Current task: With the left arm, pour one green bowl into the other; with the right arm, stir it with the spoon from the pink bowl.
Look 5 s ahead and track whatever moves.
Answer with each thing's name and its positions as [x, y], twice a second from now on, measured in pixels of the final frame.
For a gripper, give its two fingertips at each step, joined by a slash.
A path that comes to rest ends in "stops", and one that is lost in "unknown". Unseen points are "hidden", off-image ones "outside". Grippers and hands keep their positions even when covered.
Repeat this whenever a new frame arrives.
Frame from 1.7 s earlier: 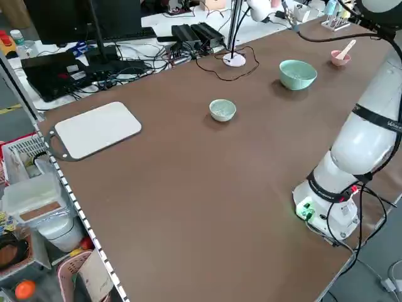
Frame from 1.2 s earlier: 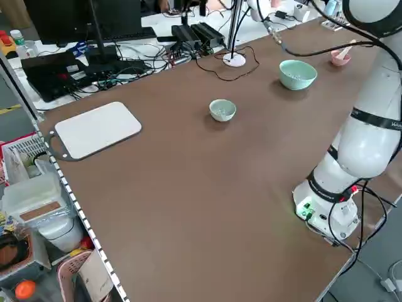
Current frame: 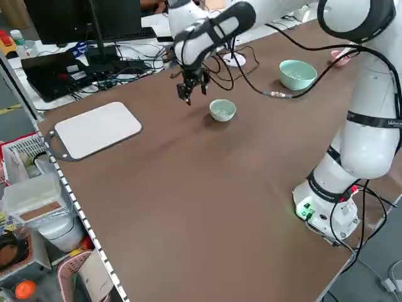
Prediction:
small green bowl: [222, 110] [222, 110] [222, 110] [221, 109] [218, 105] [221, 96] [236, 78] [251, 60] [260, 58] [269, 55] [277, 53]
left gripper: [190, 104]/[205, 94] [197, 115]/[211, 106] [203, 121]/[214, 113] [205, 119]/[212, 113] [205, 113]/[210, 109] [212, 102]/[215, 99] [230, 83]/[233, 79] [247, 64]/[250, 59] [259, 61]/[261, 57] [270, 59]/[272, 55] [280, 56]/[282, 53]

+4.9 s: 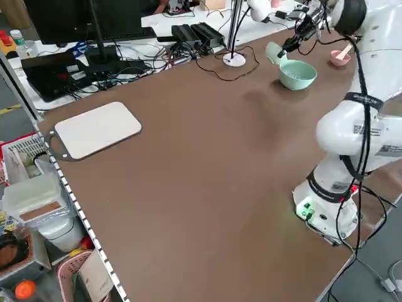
small green bowl: [276, 53] [281, 52] [286, 50] [289, 48] [292, 47] [294, 46] [296, 45] [294, 43] [277, 40] [260, 36] [234, 48]
pale wooden spoon: [345, 50] [345, 50] [345, 50] [346, 50] [346, 48] [344, 39] [342, 30] [340, 24] [332, 27] [324, 30] [317, 41]
left gripper: [279, 57]/[281, 53] [284, 55]/[285, 52] [289, 54]/[290, 50] [293, 53]/[293, 49] [295, 52]/[295, 48] [297, 50]/[297, 48] [299, 49]/[299, 47] [297, 48]/[297, 45] [281, 43]/[280, 40] [264, 39]/[263, 35] [237, 51]/[237, 46]
right gripper: [351, 40]/[357, 44] [351, 41]/[356, 44] [352, 41]/[355, 44] [352, 40]/[355, 43] [352, 39]/[355, 42] [350, 30]/[353, 32] [348, 20]/[352, 22] [345, 13]/[349, 15] [337, 15]/[341, 17] [329, 16]/[333, 18] [324, 24]/[328, 26]

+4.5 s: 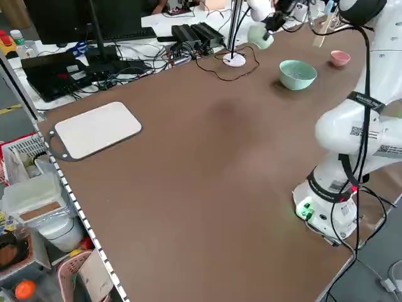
small green bowl: [260, 36] [234, 48] [213, 65] [197, 82] [200, 94] [201, 103] [202, 106] stops
pale wooden spoon: [324, 30] [317, 41] [312, 49] [307, 55] [306, 59] [304, 63] [303, 64] [301, 63] [300, 61] stops
left gripper: [264, 39]/[263, 35] [237, 51]/[237, 46] [215, 70]/[215, 64] [199, 89]/[199, 83] [200, 102]/[200, 96] [200, 113]/[201, 106] [198, 112]/[199, 104] [193, 82]/[196, 72] [193, 55]/[199, 45] [200, 34]/[212, 24] [207, 16]/[223, 8]
right gripper: [329, 16]/[333, 18] [324, 24]/[328, 26] [318, 33]/[322, 35] [313, 41]/[317, 43] [311, 46]/[315, 47] [309, 50]/[313, 52] [307, 53]/[311, 55] [305, 51]/[309, 53] [304, 49]/[308, 51] [303, 47]/[307, 49] [304, 45]/[308, 46]

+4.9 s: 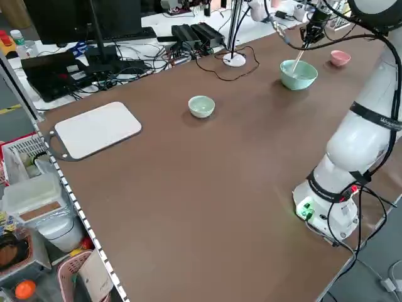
pale wooden spoon: [298, 59] [303, 55] [307, 50] [313, 44] [320, 33] [327, 23] [335, 23] [342, 26] [347, 28] [348, 35] [349, 41]
right gripper: [303, 46]/[307, 48] [308, 39]/[312, 41] [313, 32]/[317, 34] [319, 24]/[322, 26] [325, 14]/[329, 16] [332, 5]/[335, 7] [340, 7]/[344, 8] [347, 10]/[351, 12] [353, 14]/[357, 16] [355, 21]/[359, 23] [358, 29]/[361, 31]

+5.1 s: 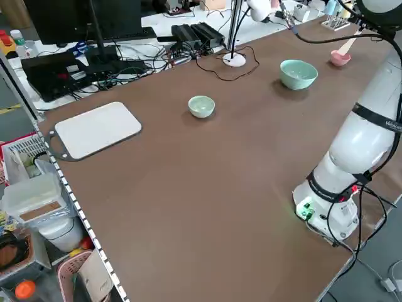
pale wooden spoon: [349, 43] [348, 44] [348, 46] [347, 47] [347, 48] stops
right gripper: [358, 30]/[362, 32] [357, 32]/[361, 34] [356, 34]/[360, 36] [356, 35]/[359, 38] [356, 36]/[359, 38] [355, 36]/[358, 39] [354, 37]/[358, 40] [353, 38]/[357, 40] [353, 37]/[358, 40] [352, 36]/[358, 40] [354, 33]/[361, 37]

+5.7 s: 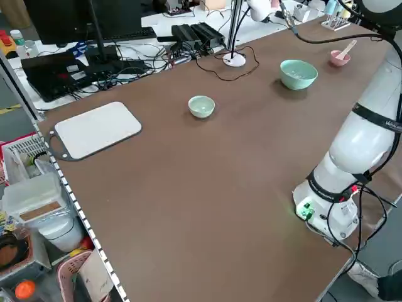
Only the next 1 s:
right gripper: [357, 28]/[366, 33] [359, 25]/[369, 30] [362, 21]/[371, 26]

